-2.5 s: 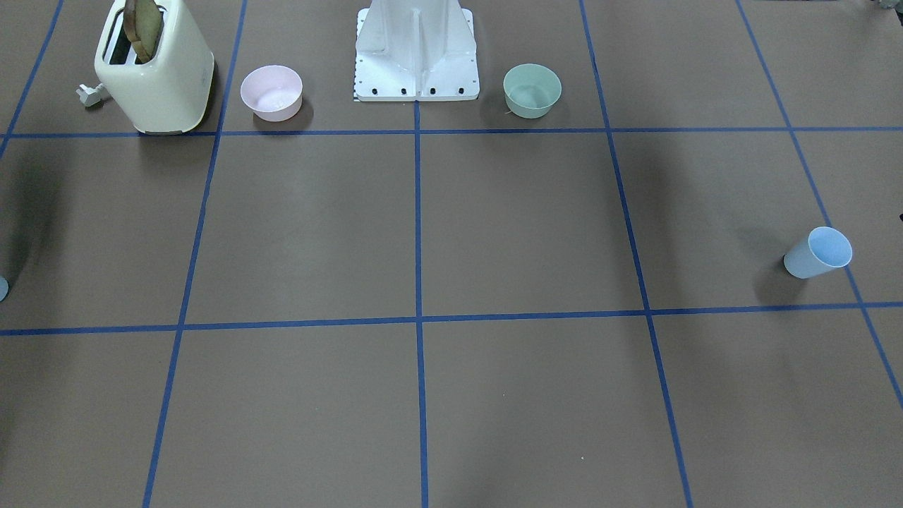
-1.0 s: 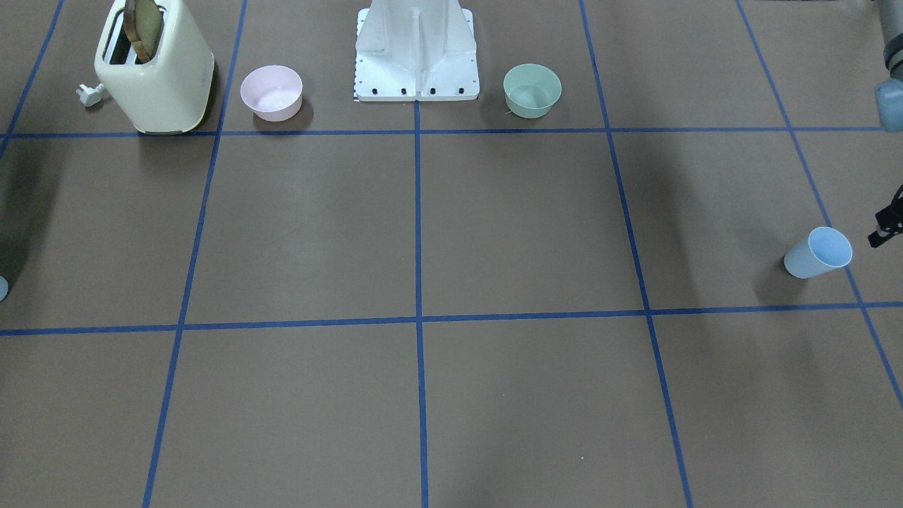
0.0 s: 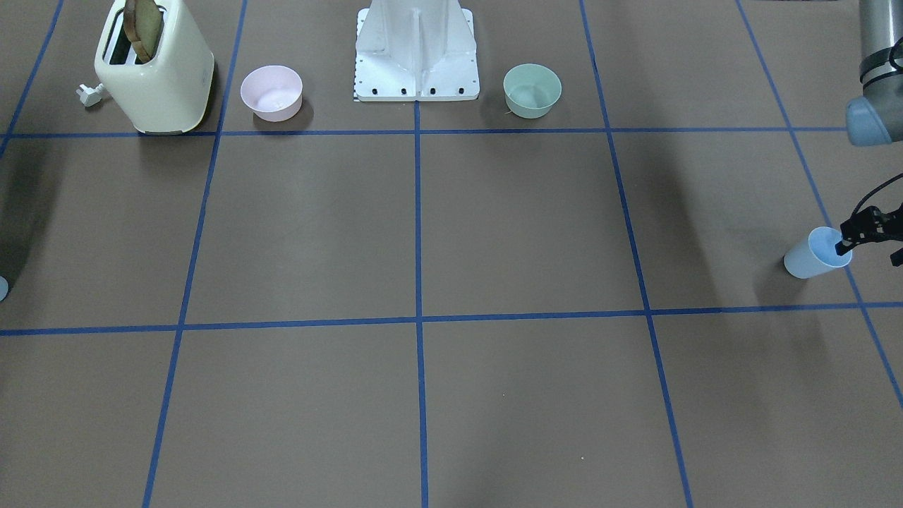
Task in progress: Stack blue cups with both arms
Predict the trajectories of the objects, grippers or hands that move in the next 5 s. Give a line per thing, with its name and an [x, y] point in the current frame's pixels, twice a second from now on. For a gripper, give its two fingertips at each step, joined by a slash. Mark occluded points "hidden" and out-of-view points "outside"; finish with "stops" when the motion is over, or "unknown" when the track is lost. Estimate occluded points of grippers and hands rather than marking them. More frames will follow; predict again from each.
light blue cup: [818, 253] [818, 253] [818, 253] [814, 253] [797, 253] [767, 249] [661, 230] [605, 220] [588, 218] [578, 218] [553, 219]
robot's left gripper: [888, 260]/[837, 250] [879, 260]/[829, 250] [877, 258]/[829, 248] [851, 258]/[841, 256] [838, 258]/[837, 257] [798, 254]/[796, 253] [689, 232]/[687, 232] [628, 221]/[626, 220] [620, 218]/[618, 218] [612, 217]/[610, 217] [559, 235]/[557, 235]

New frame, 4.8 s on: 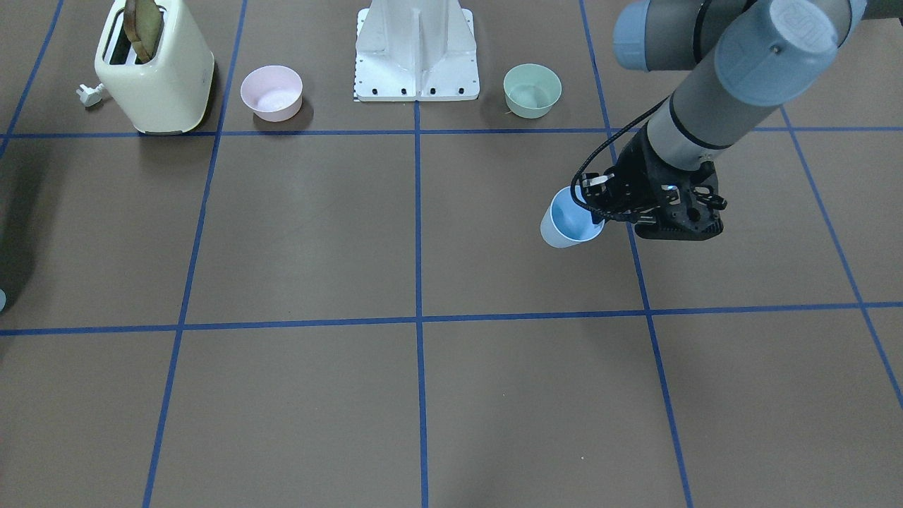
light blue cup: [571, 217] [520, 222] [468, 227] [428, 229] [423, 225] stops
light blue cup: [0, 299] hidden hidden hidden hidden [25, 365] [105, 336] [185, 308] [255, 278] [310, 251] [350, 228]
robot's left gripper: [584, 225]/[581, 225] [516, 244]/[515, 244] [475, 239]/[473, 239] [453, 226]/[451, 226] [447, 223]/[445, 223] [458, 223]/[429, 219] [530, 246]/[479, 237] [633, 275]/[580, 261] [719, 285]/[665, 269] [781, 286]/[726, 270] [832, 284]/[777, 267]
robot's right gripper: outside outside outside outside outside outside [20, 371]/[18, 371] [157, 312]/[155, 312] [255, 267]/[253, 267] [321, 232]/[319, 232] [366, 204]/[365, 203]

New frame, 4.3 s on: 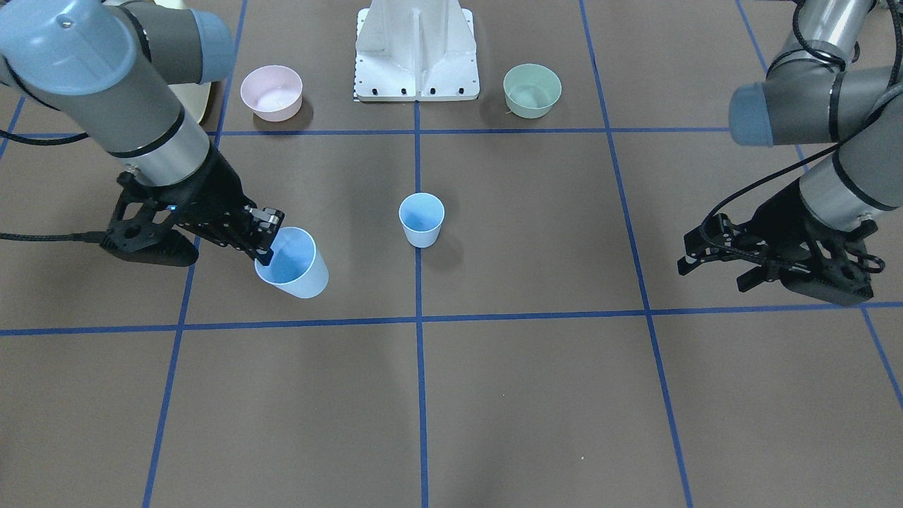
light blue cup: [292, 262] [332, 239] [371, 215] [411, 191] [414, 189] [415, 188] [413, 192] [411, 197] [414, 198] [417, 204] [420, 211]
robot's left gripper: [751, 286]/[697, 270] [812, 285]/[757, 267] [847, 285]/[792, 268] [854, 288]/[799, 271] stops
robot's right gripper: [293, 250]/[291, 250] [350, 216]/[348, 216] [378, 195]/[377, 195] [392, 187]/[390, 187] [397, 184]/[395, 184] [397, 183]/[395, 183] [391, 191]/[389, 191] [391, 194]/[389, 194] [394, 192]/[393, 192] stops

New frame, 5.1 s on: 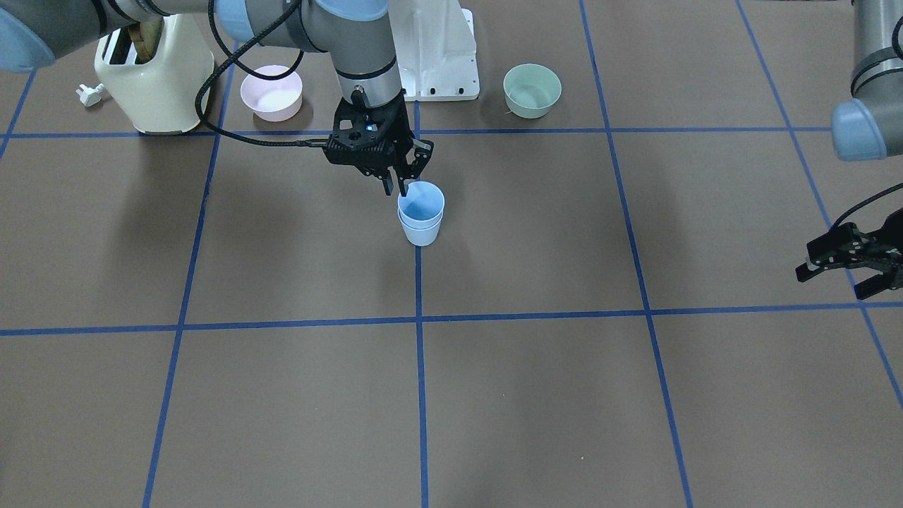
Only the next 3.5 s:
robot's left gripper: [854, 293]/[799, 276] [854, 293]/[799, 276] [858, 291]/[804, 275] [880, 289]/[826, 272] outside/[855, 273] outside/[897, 277] outside outside
robot's right gripper: [403, 194]/[394, 193] [418, 193]/[370, 191] [378, 218]/[321, 217] [269, 249]/[205, 252] [160, 266]/[91, 270] [14, 279]/outside outside outside

